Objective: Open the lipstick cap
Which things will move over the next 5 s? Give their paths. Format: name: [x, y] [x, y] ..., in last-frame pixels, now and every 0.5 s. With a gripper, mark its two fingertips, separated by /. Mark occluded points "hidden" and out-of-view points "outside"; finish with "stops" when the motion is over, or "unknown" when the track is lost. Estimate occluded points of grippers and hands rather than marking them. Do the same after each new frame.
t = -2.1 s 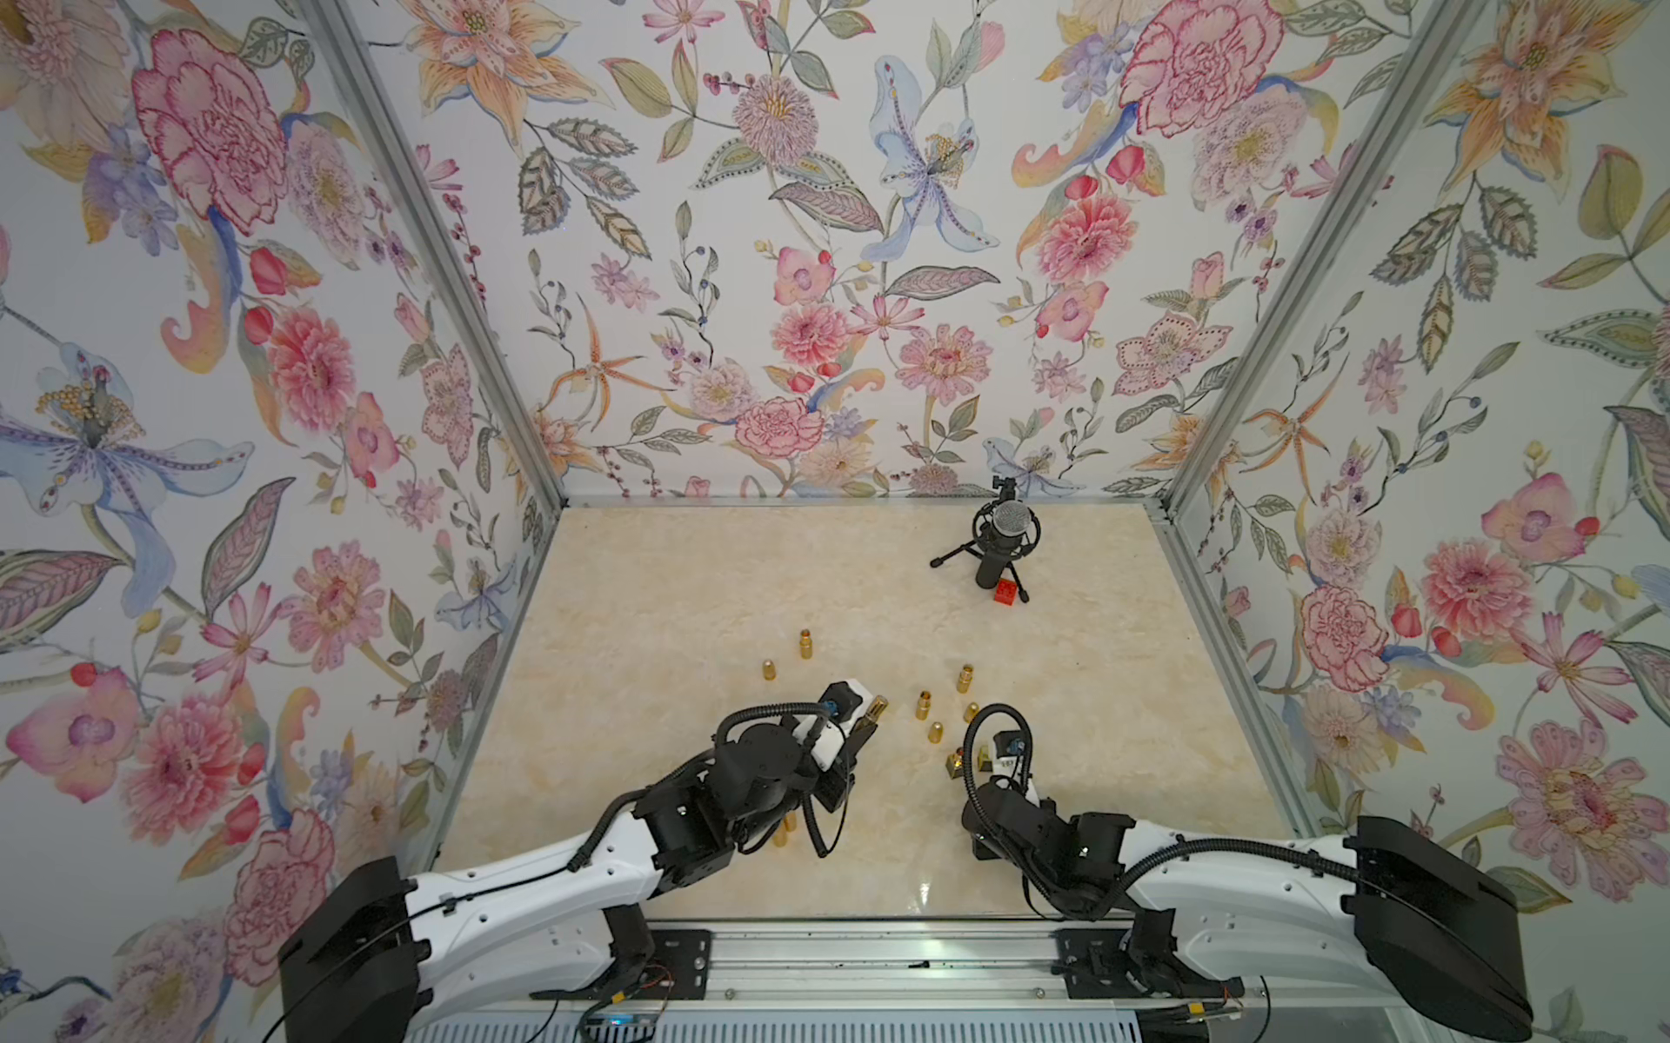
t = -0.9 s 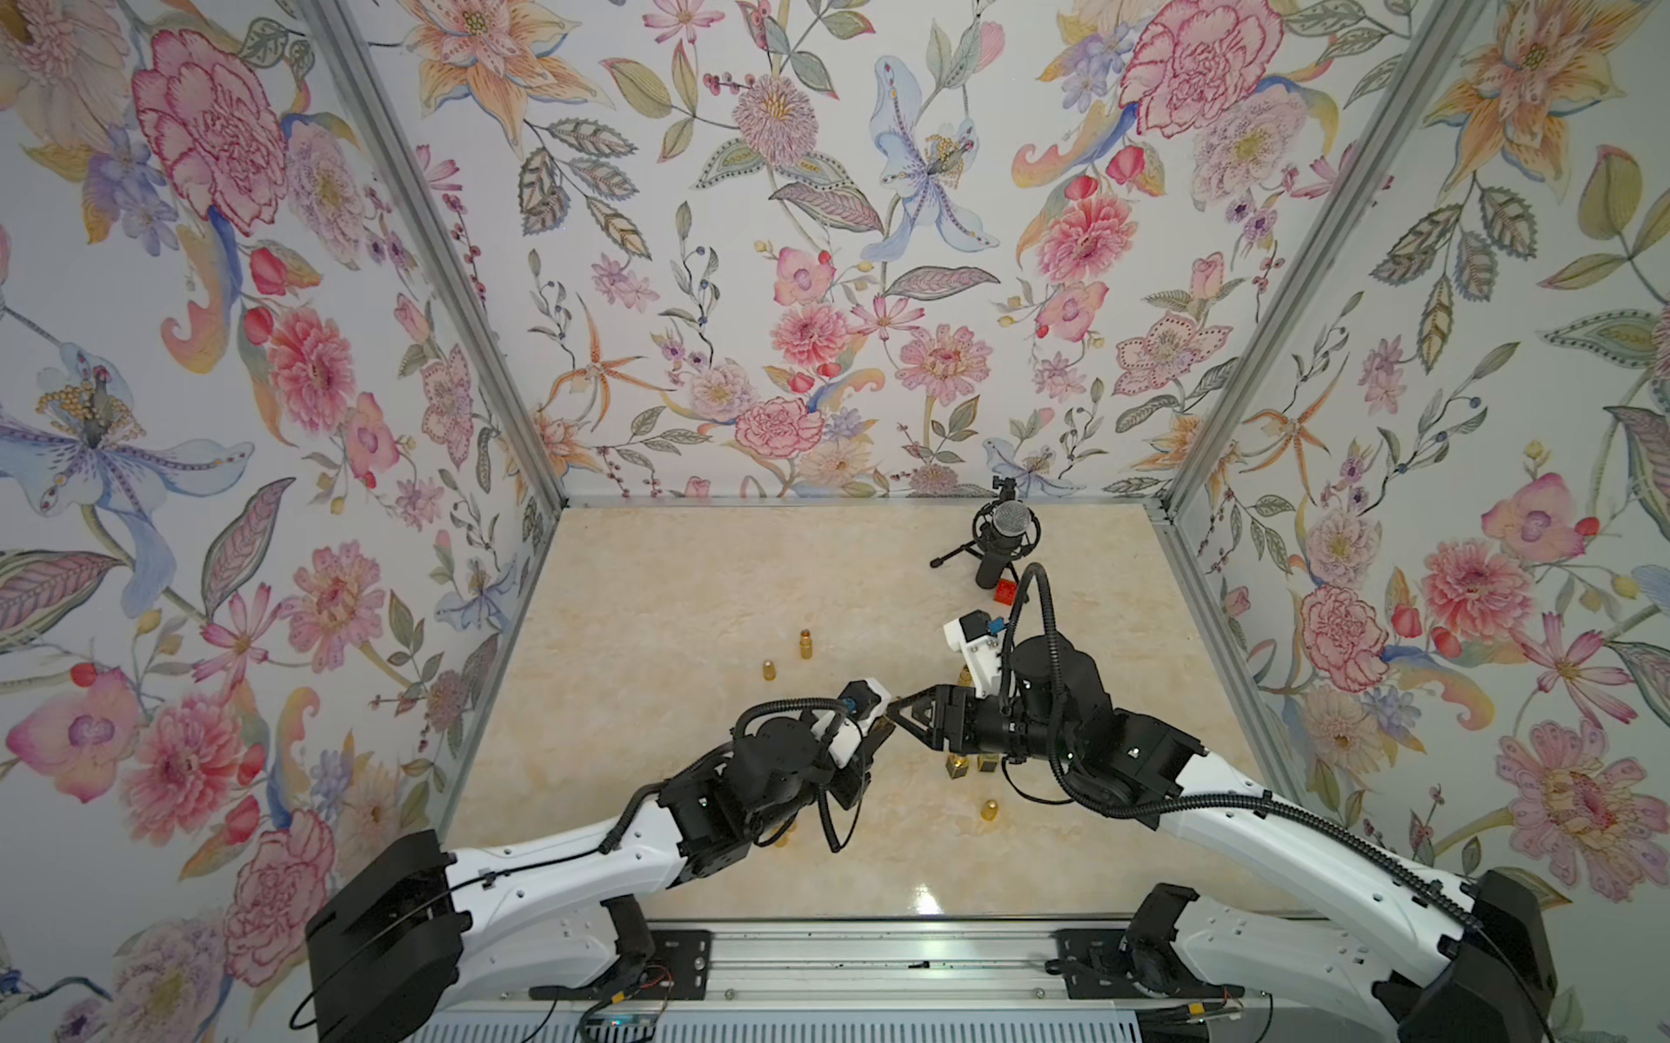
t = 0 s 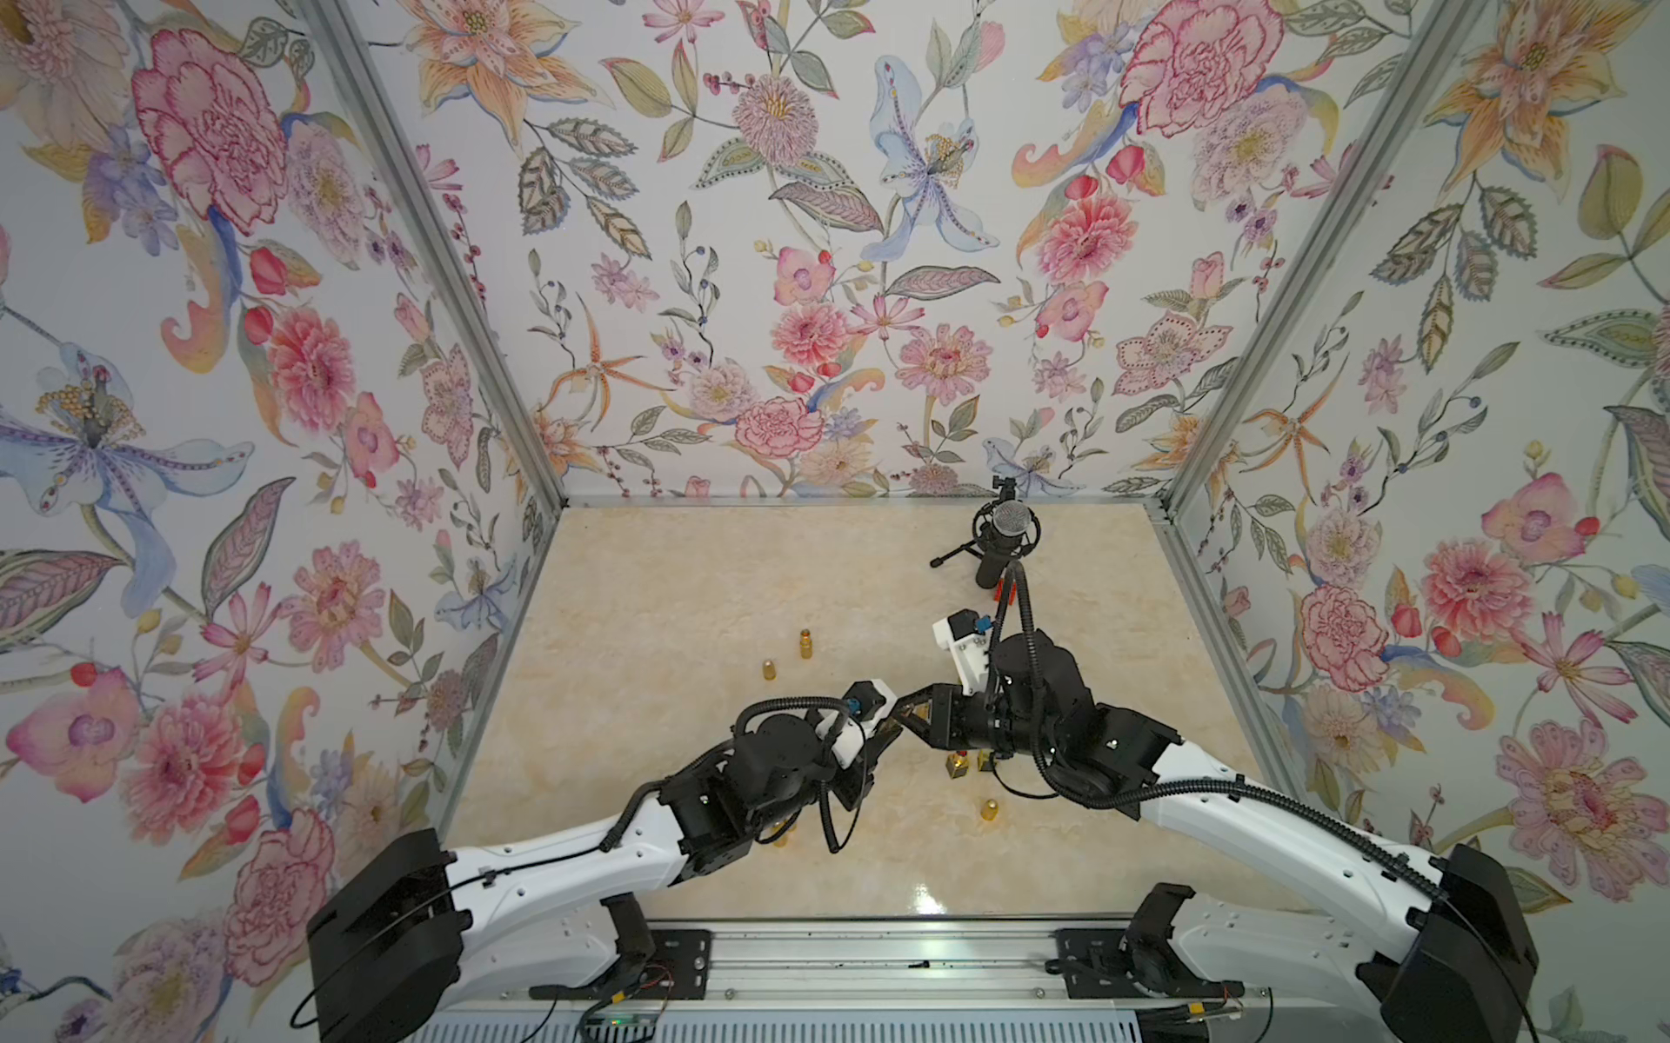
gold lipstick base: [890, 722] [890, 722] [892, 741] hidden hidden hidden [900, 793] stops
robot's left gripper: [889, 718]/[900, 730] [866, 699]/[915, 756] [802, 697]/[863, 740] [778, 705]/[841, 740] [776, 705]/[840, 741] [776, 705]/[840, 740] [742, 695]/[811, 718] [714, 697]/[785, 711] stops
robot's right gripper: [889, 709]/[897, 709] [894, 705]/[902, 705] [898, 759]/[908, 754] [896, 781]/[906, 775] [892, 789]/[903, 781] [888, 792]/[910, 776] [852, 742]/[884, 722] [827, 748]/[855, 726] [818, 747]/[841, 728] stops

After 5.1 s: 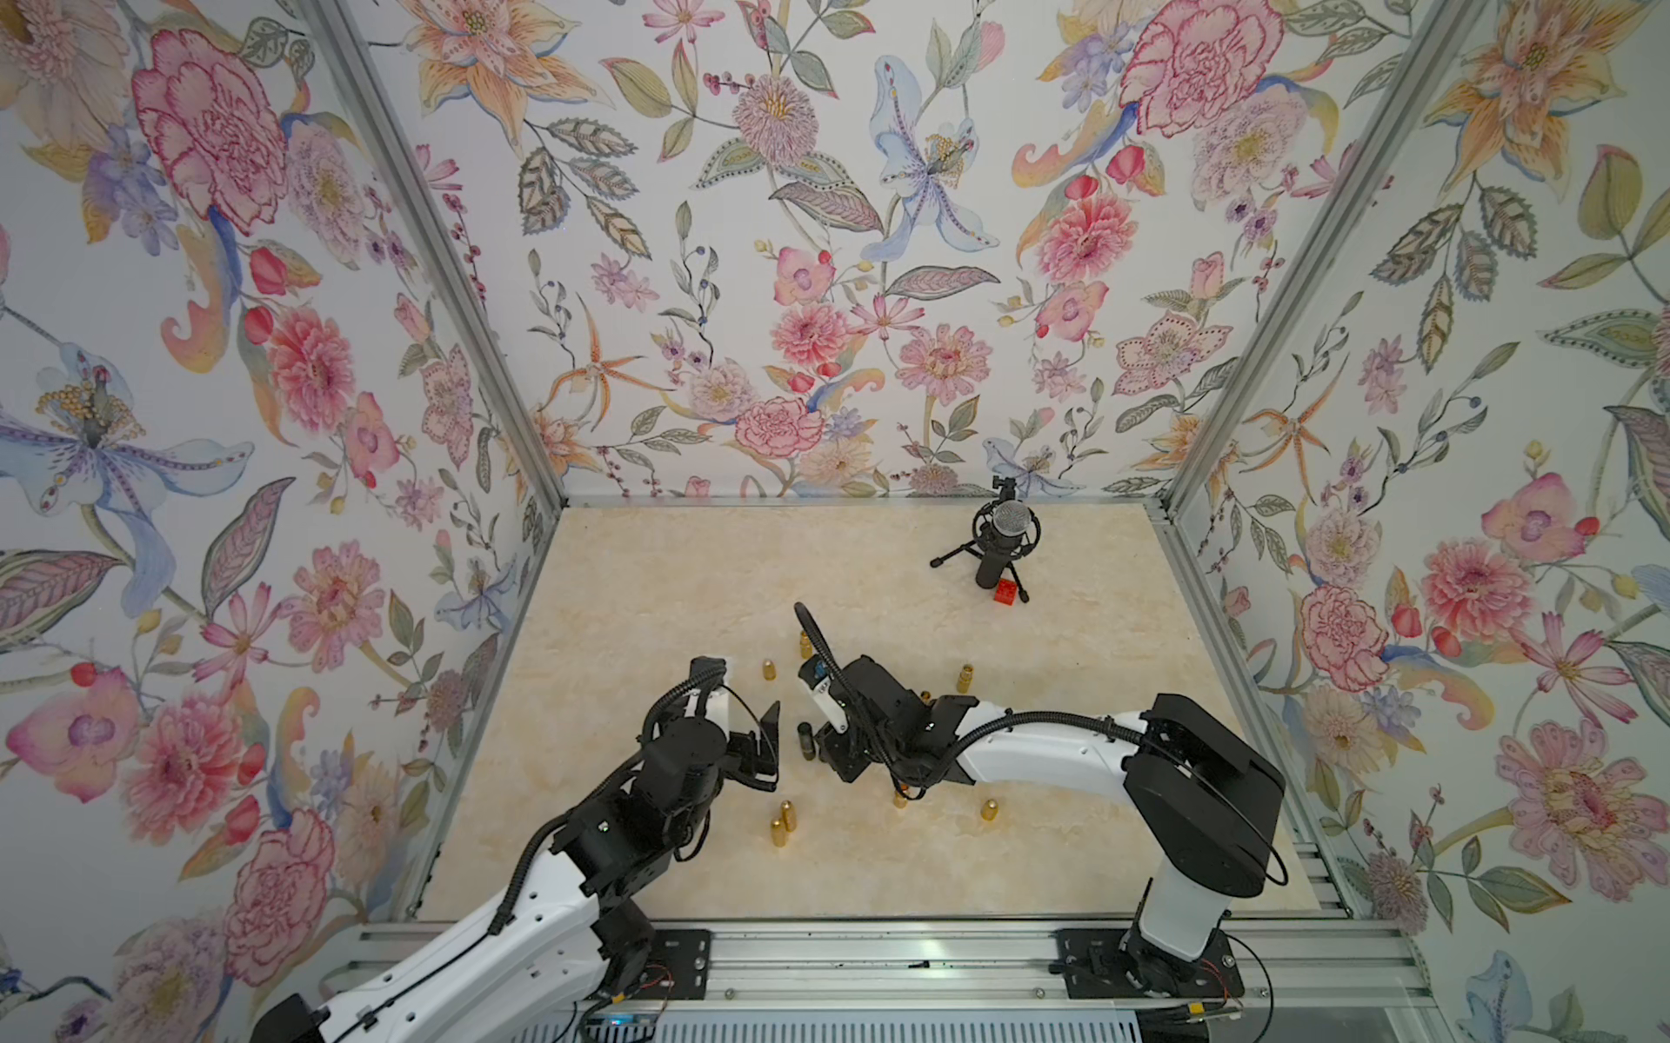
black lipstick base: [827, 746] [847, 725] [864, 710] [866, 712] [866, 714] [864, 712] [864, 712] [864, 712] [856, 717] [841, 718] [825, 714]
black lipstick cap: [827, 735] [850, 716] [869, 701] [872, 702] [874, 704] [874, 702] [874, 701] [874, 701] [876, 681] hidden hidden
robot's left gripper: [706, 694]/[777, 705] [710, 694]/[781, 707] [772, 688]/[830, 720] [849, 706]/[881, 739] [872, 703]/[885, 718] [874, 702]/[885, 715] [873, 702]/[885, 715] [872, 702]/[883, 715] [863, 701]/[875, 714] [843, 724]/[855, 736] [826, 716]/[838, 728]
robot's right gripper: [817, 740]/[828, 730] [822, 737]/[832, 727] [871, 688]/[882, 681] [870, 693]/[881, 688] [869, 695]/[880, 691] [864, 693]/[883, 687] [861, 691]/[877, 686] [865, 691]/[875, 687] [860, 687]/[870, 684] [881, 638]/[892, 637] [855, 673]/[867, 669]

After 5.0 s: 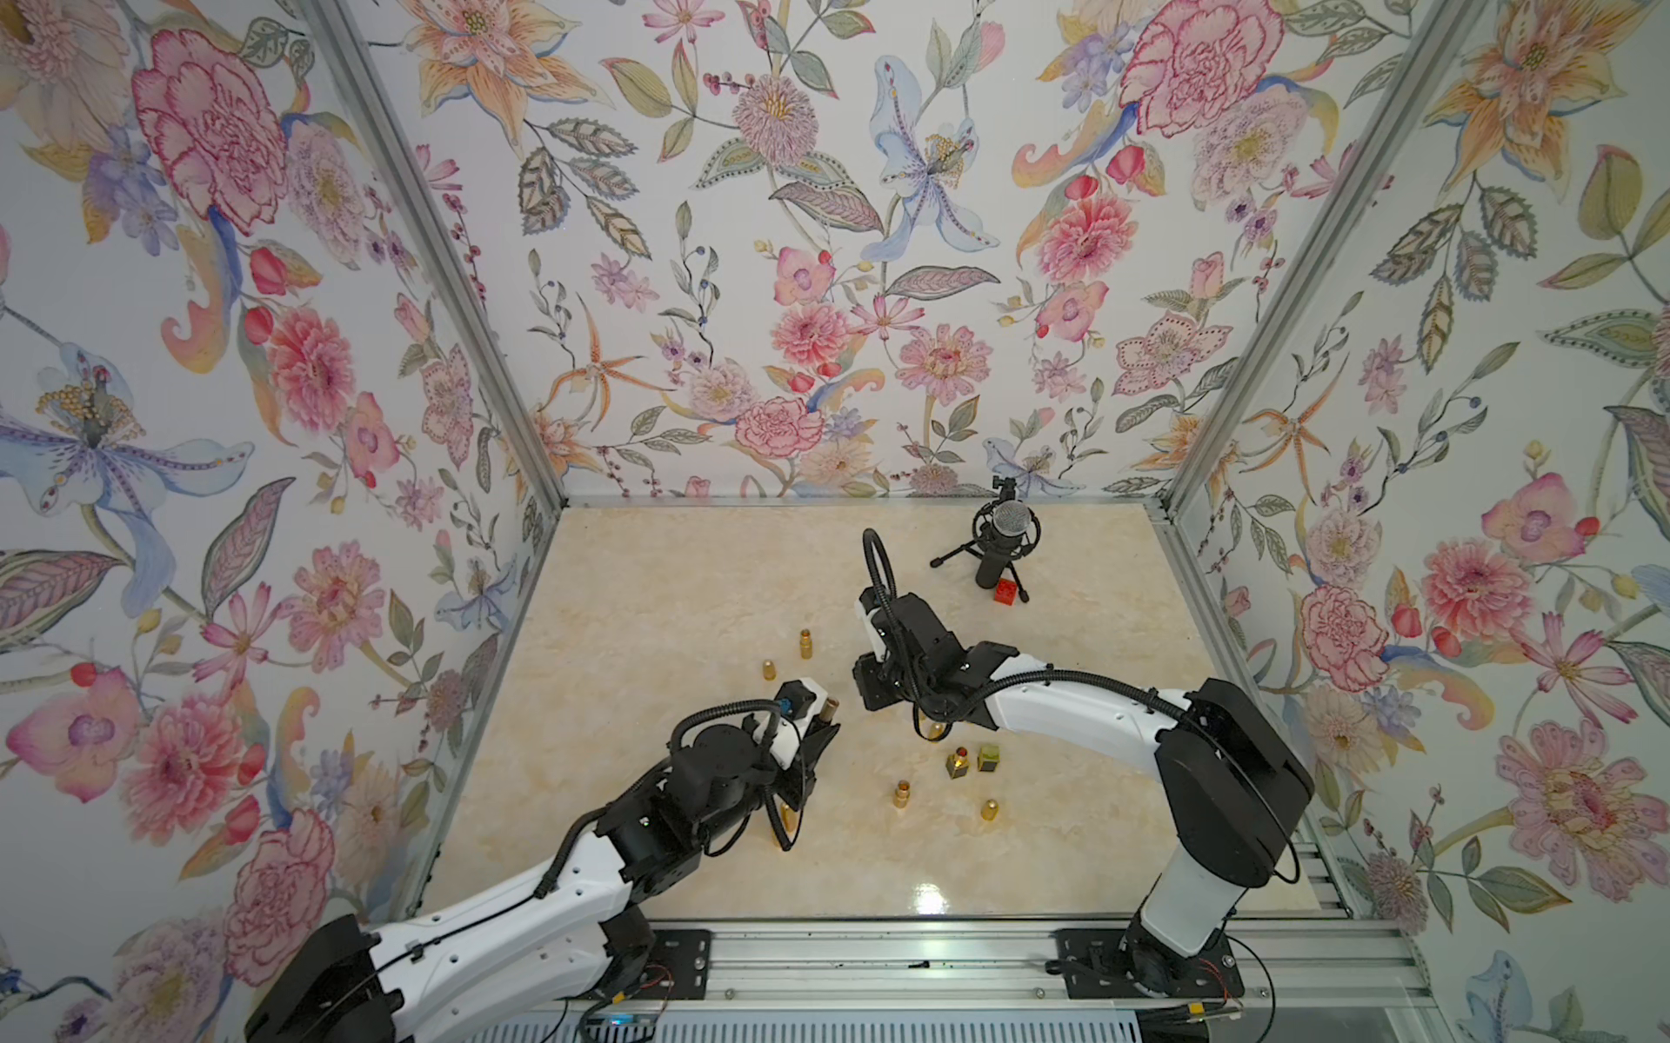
black lipstick base: [825, 714] [819, 714] [819, 714] [822, 707] [825, 699] [827, 691] [827, 691] [827, 691] [831, 672] hidden hidden
robot's left gripper: [826, 716]/[838, 728] [818, 719]/[831, 731] [817, 720]/[830, 731] [817, 720]/[830, 731] [814, 710]/[827, 720] [824, 683]/[838, 693] [829, 684]/[842, 694] [830, 686]/[844, 696] [796, 670]/[856, 713] [738, 685]/[806, 708] [718, 687]/[787, 703]
robot's right gripper: [855, 673]/[867, 669] [856, 675]/[868, 670] [858, 673]/[869, 668] [853, 674]/[875, 666] [865, 635]/[892, 628] [826, 684]/[847, 678] [816, 682]/[829, 678] [819, 677]/[826, 675] [835, 651]/[842, 649] [818, 646]/[827, 642] [817, 650]/[825, 645]

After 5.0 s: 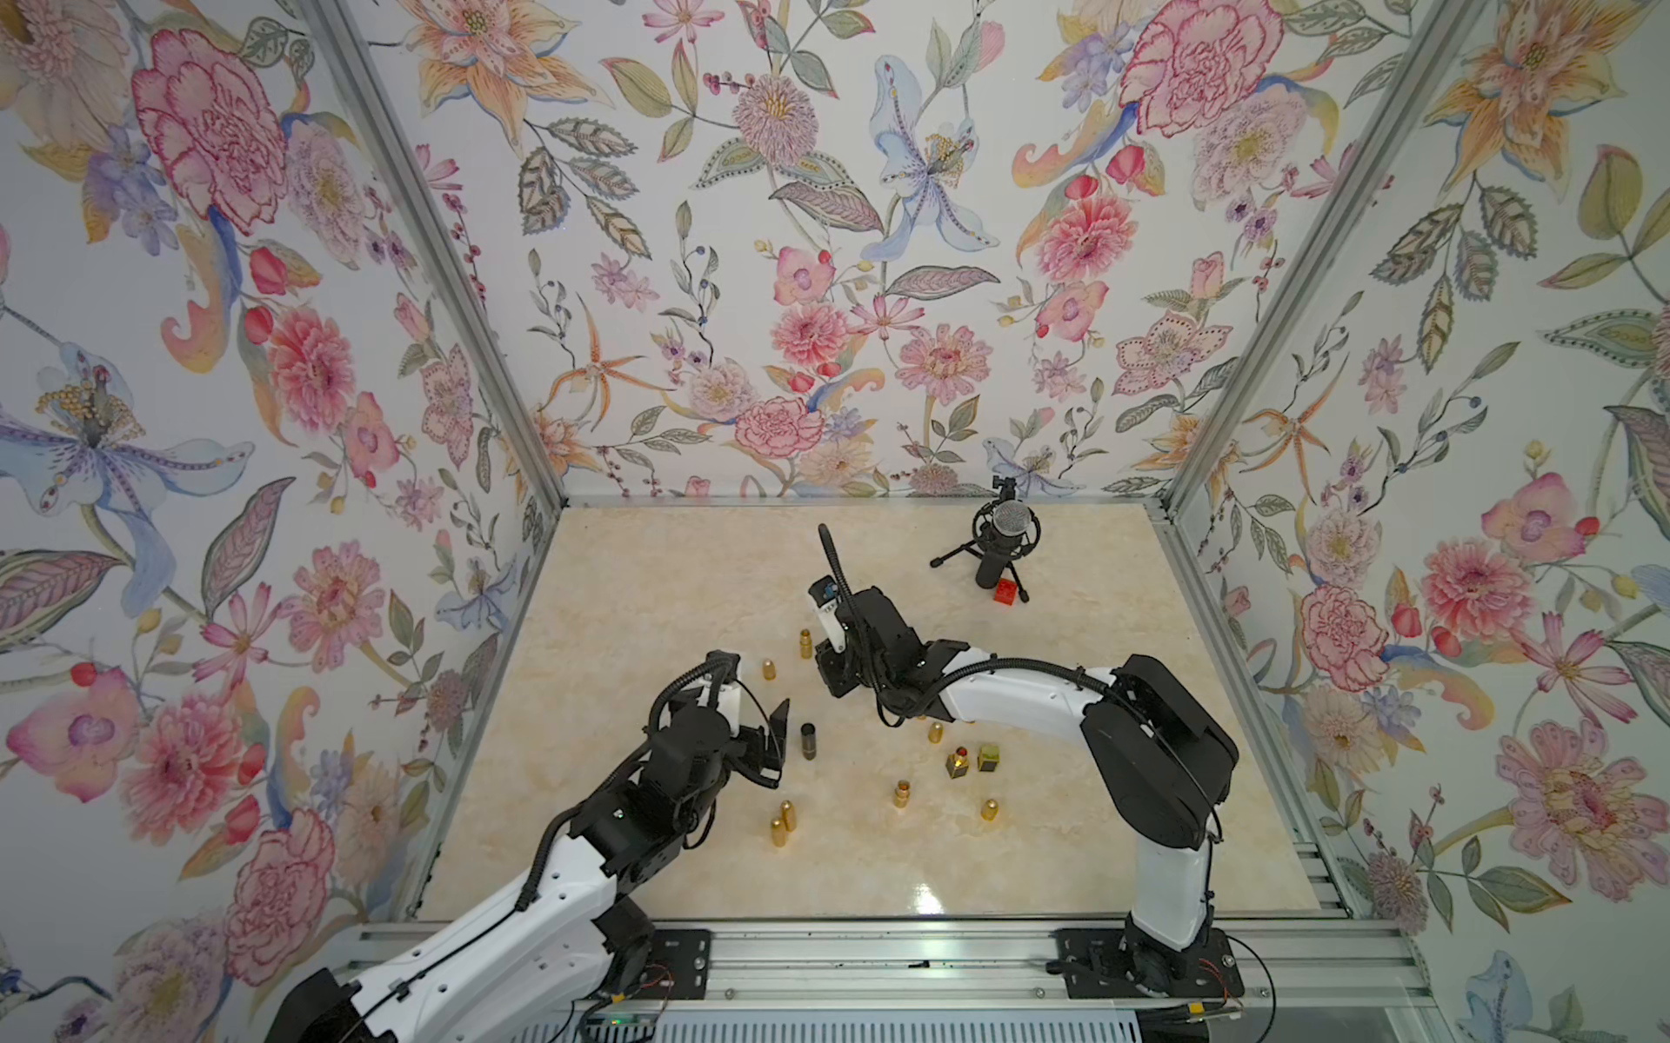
black lipstick base: [809, 746] [809, 746] [809, 746] [809, 746] [809, 746] [809, 746] [809, 745] [814, 731] [847, 690] stops
black lipstick cap: [809, 735] [809, 735] [809, 735] [809, 735] [809, 735] [809, 735] [809, 734] [815, 721] [853, 683] stops
robot's left gripper: [718, 687]/[787, 703] [717, 687]/[786, 702] [717, 687]/[786, 703] [716, 687]/[784, 702] [703, 690]/[774, 703] [698, 691]/[769, 701] [698, 692]/[769, 702] [700, 690]/[771, 701] [754, 679]/[810, 705] [818, 689]/[853, 722] [841, 696]/[858, 715]
robot's right gripper: [817, 650]/[825, 645] [823, 666]/[831, 660] [824, 669]/[835, 662] [813, 672]/[836, 657] [799, 715]/[823, 695] [796, 740]/[816, 723] [799, 733]/[810, 724] [804, 710]/[814, 703] [851, 666]/[862, 662] [849, 678]/[859, 675] [848, 680]/[858, 677]

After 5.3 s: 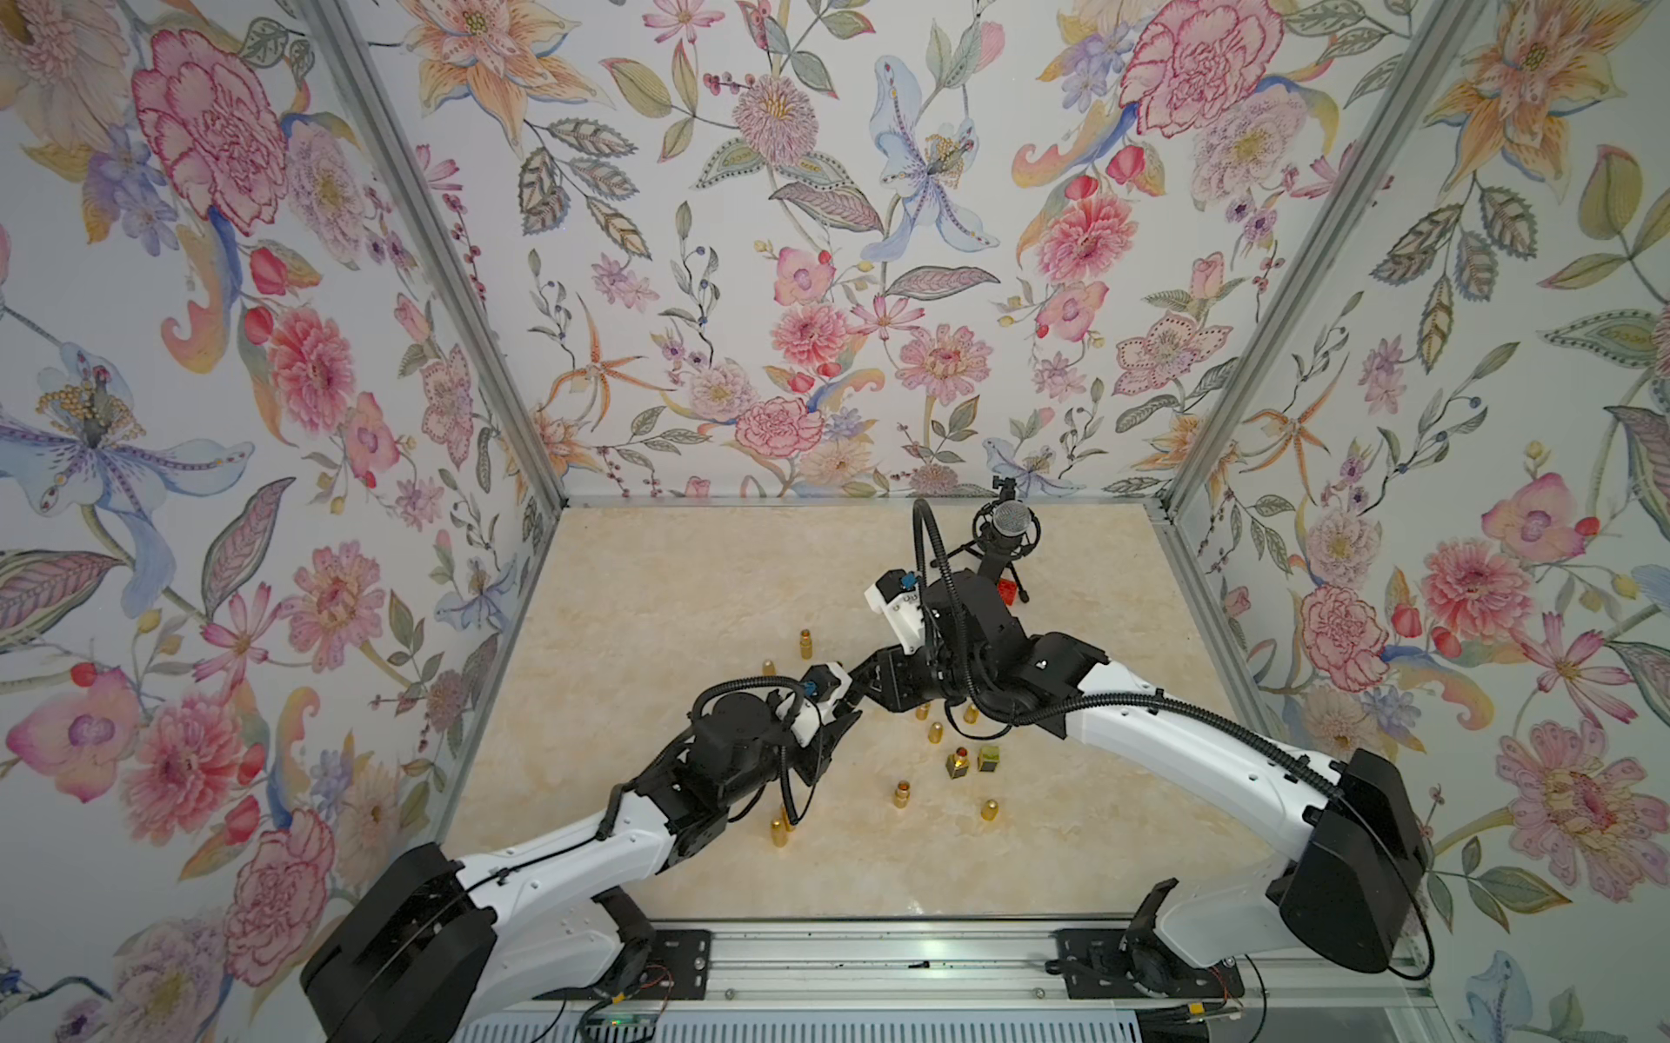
black lipstick base: [848, 699] [848, 697] [846, 696] [836, 698] [815, 699] [799, 695] [796, 694] [796, 694] [797, 693] [807, 688] [814, 686]
black lipstick cap: [856, 688] [856, 686] [854, 686] [867, 663] [862, 685] hidden hidden hidden hidden [872, 722] [872, 722]
robot's left gripper: [845, 695]/[861, 715] [850, 695]/[861, 708] [849, 695]/[860, 709] [836, 703]/[848, 716] [816, 703]/[828, 715] [795, 699]/[808, 709] [792, 700]/[805, 710] [791, 700]/[805, 710] [791, 700]/[805, 710] [806, 694]/[819, 704] [817, 683]/[830, 693]
robot's right gripper: [848, 680]/[858, 677] [848, 678]/[858, 675] [848, 676]/[857, 674] [865, 651]/[874, 650] [859, 666]/[870, 663] [858, 714]/[870, 708] [860, 719]/[870, 713] [859, 720]/[872, 713] [858, 715]/[878, 705] [861, 674]/[886, 666] [821, 676]/[839, 674]

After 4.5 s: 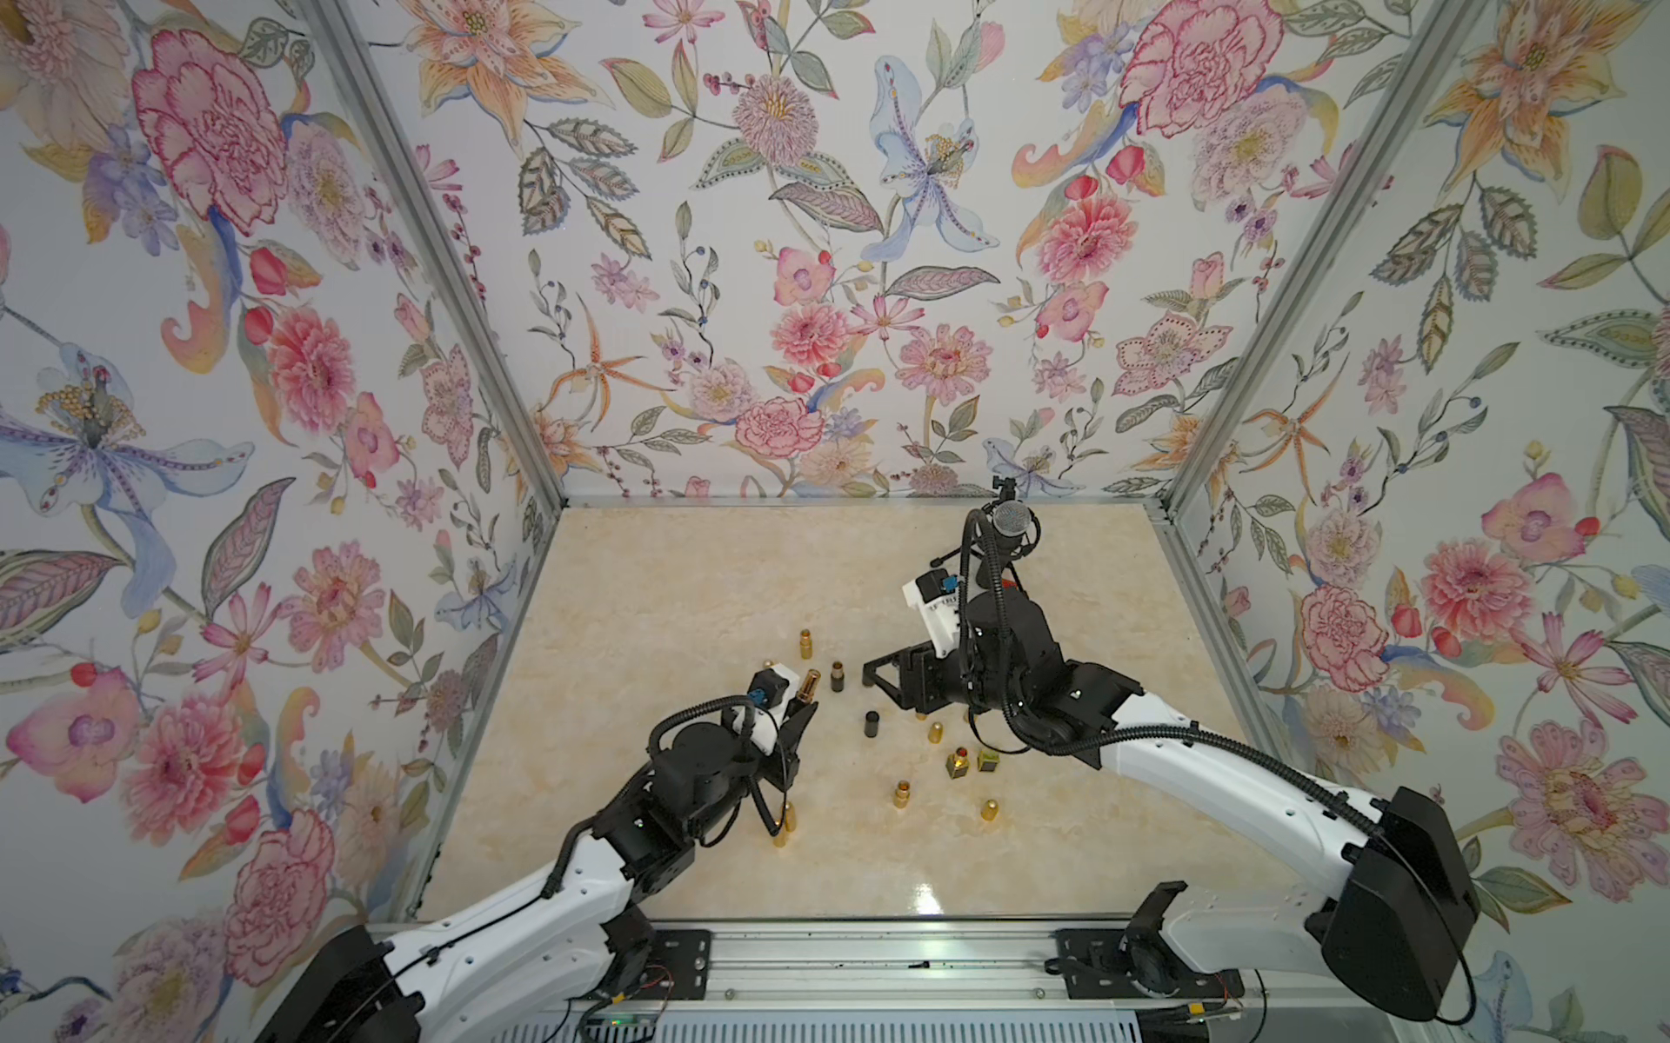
robot's left gripper: [804, 696]/[817, 705] [816, 683]/[830, 694] [819, 680]/[832, 690] [818, 679]/[833, 692] [767, 679]/[829, 717] [707, 698]/[778, 715] [695, 703]/[767, 716] [696, 704]/[768, 717] [695, 703]/[767, 716] [688, 700]/[762, 710] [680, 702]/[754, 710]
robot's right gripper: [865, 670]/[890, 662] [823, 676]/[841, 673] [808, 668]/[818, 666] [813, 666]/[820, 665] [829, 665]/[838, 661] [818, 700]/[826, 694] [814, 713]/[822, 706] [813, 715]/[823, 707] [811, 717]/[828, 704] [800, 729]/[820, 706] [790, 798]/[803, 771]

